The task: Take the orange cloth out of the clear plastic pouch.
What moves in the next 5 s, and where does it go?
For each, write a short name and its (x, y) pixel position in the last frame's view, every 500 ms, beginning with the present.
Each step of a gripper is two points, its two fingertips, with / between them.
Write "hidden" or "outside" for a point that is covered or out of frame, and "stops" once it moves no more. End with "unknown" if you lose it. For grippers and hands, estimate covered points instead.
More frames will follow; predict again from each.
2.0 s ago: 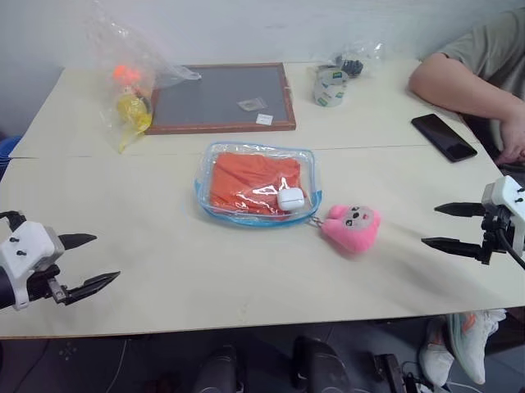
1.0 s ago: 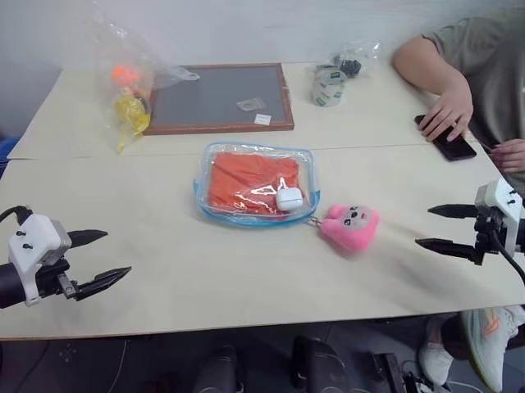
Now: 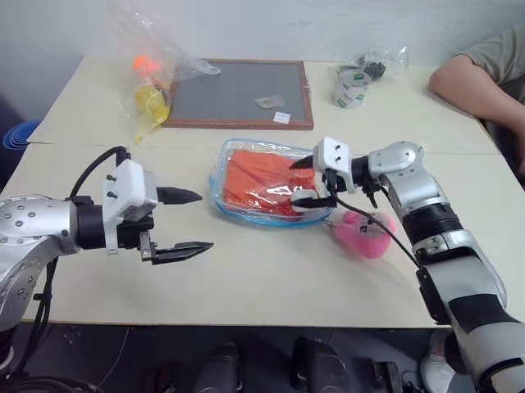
white earbud case: (304, 201) (292, 198) (293, 197) (384, 180) (439, 239) (444, 250) stops
clear plastic pouch with blue trim: (272, 183) (262, 182) (262, 182) (274, 182) (264, 182) (271, 182) (273, 185) (269, 195) (265, 204) (260, 205) (260, 206)
orange cloth: (268, 183) (258, 181) (258, 181) (271, 181) (261, 182) (268, 182) (270, 185) (265, 195) (261, 204) (258, 205) (257, 206)
pink plush keychain: (365, 233) (350, 228) (350, 228) (362, 231) (353, 227) (359, 230) (362, 232) (362, 232) (362, 232) (354, 234) (354, 234)
left gripper: (203, 198)/(214, 244) (215, 190)/(226, 237) (218, 186)/(229, 233) (255, 181)/(262, 230) (283, 185)/(285, 236) (253, 192)/(254, 236) (226, 205)/(225, 236) (227, 223)/(225, 240) (227, 241)/(226, 243) (207, 230)/(206, 233) (203, 216)/(206, 263)
right gripper: (289, 168)/(290, 203) (295, 177)/(298, 211) (290, 184)/(291, 208) (384, 170)/(377, 191) (443, 225)/(425, 243) (415, 196)/(398, 229) (354, 184)/(352, 229) (358, 195)/(356, 238) (362, 206)/(360, 247) (388, 215)/(383, 254) (367, 212)/(354, 242)

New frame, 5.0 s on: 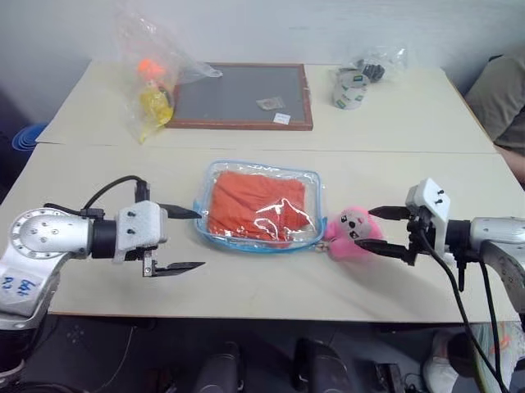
clear plastic pouch with blue trim: (260, 206) (260, 206) (260, 206) (258, 208) (259, 206) (260, 206) (258, 205) (254, 204) (268, 198) stops
orange cloth: (257, 206) (257, 206) (257, 206) (255, 208) (256, 206) (257, 205) (255, 204) (252, 202) (263, 197) stops
pink plush keychain: (354, 234) (354, 235) (347, 242) (317, 270) (304, 267) (307, 271) (306, 270) (301, 266) (215, 244) (165, 218) (169, 231)
left gripper: (203, 216)/(206, 263) (194, 205)/(206, 251) (197, 193)/(210, 239) (210, 196)/(224, 241) (276, 212)/(281, 255) (297, 252)/(298, 280) (295, 263)/(294, 277) (287, 267)/(286, 270) (202, 251)/(201, 253) (154, 224)/(153, 226) (140, 223)/(159, 242)
right gripper: (367, 212)/(354, 242) (363, 226)/(358, 233) (361, 233)/(358, 242) (328, 264)/(330, 273) (301, 251)/(305, 276) (326, 229)/(337, 271) (316, 230)/(322, 253) (306, 233)/(308, 237) (321, 222)/(323, 225) (327, 214)/(330, 219) (342, 190)/(344, 233)

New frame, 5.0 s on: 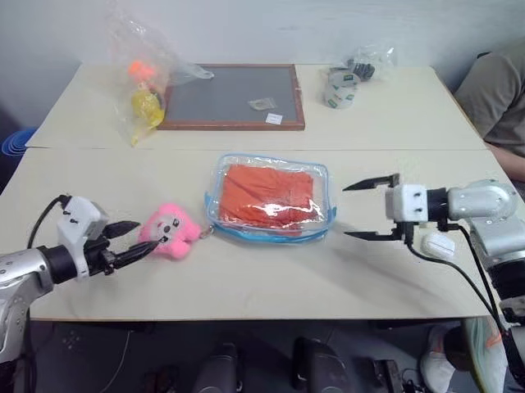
clear plastic pouch with blue trim: (270, 198) (274, 198) (277, 197) (280, 196) (285, 195) (288, 194) (288, 194) (286, 193) (290, 195) (296, 196) (297, 196)
orange cloth: (266, 196) (271, 197) (273, 196) (276, 194) (282, 194) (283, 193) (282, 192) (281, 190) (291, 196) (303, 201) (304, 201)
pink plush keychain: (169, 231) (175, 231) (176, 232) (182, 228) (198, 227) (203, 227) (210, 227) (215, 228) (218, 228) stops
left gripper: (140, 223)/(159, 242) (149, 186)/(169, 211) (236, 205)/(235, 228) (242, 214)/(242, 217) (252, 202)/(251, 205) (258, 199)/(257, 201) (264, 197)/(263, 200) (266, 193)/(266, 196) (266, 192)/(266, 196) (271, 190)/(273, 207) (274, 190)/(277, 216)
right gripper: (342, 190)/(344, 233) (348, 197)/(342, 238) (337, 213)/(331, 253) (330, 217)/(326, 251) (302, 226)/(301, 232) (298, 203)/(290, 223) (294, 190)/(274, 219) (273, 177)/(257, 209) (282, 204)/(274, 217) (300, 211)/(295, 221) (299, 212)/(294, 222)

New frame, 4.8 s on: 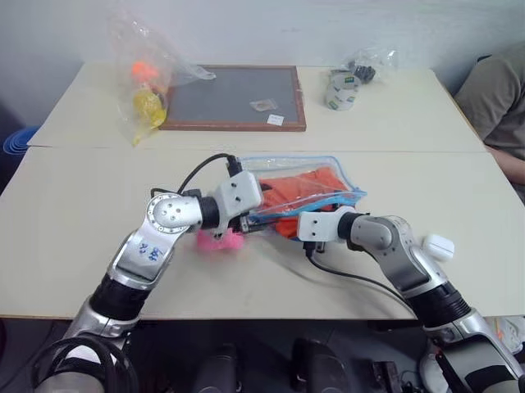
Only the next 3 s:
clear plastic pouch with blue trim: (297, 196) (297, 196) (302, 198) (299, 196) (291, 200) (288, 202) (286, 201)
orange cloth: (304, 201) (305, 201) (310, 215) (367, 181) (436, 146) (440, 168) (408, 210)
pink plush keychain: (219, 229) (218, 230) (220, 229) (221, 229) (218, 236) (214, 240) (213, 238)
left gripper: (272, 188)/(277, 222) (276, 193)/(278, 206) (280, 186)/(280, 189) (275, 185)/(275, 187) (268, 204)/(270, 206) (263, 210)/(267, 220) (257, 203)/(265, 224)
right gripper: (299, 212)/(294, 222) (299, 212)/(294, 222) (308, 229)/(305, 235) (366, 194)/(367, 197) (438, 151)/(440, 155) (445, 168)/(445, 183) (415, 208)/(412, 242)

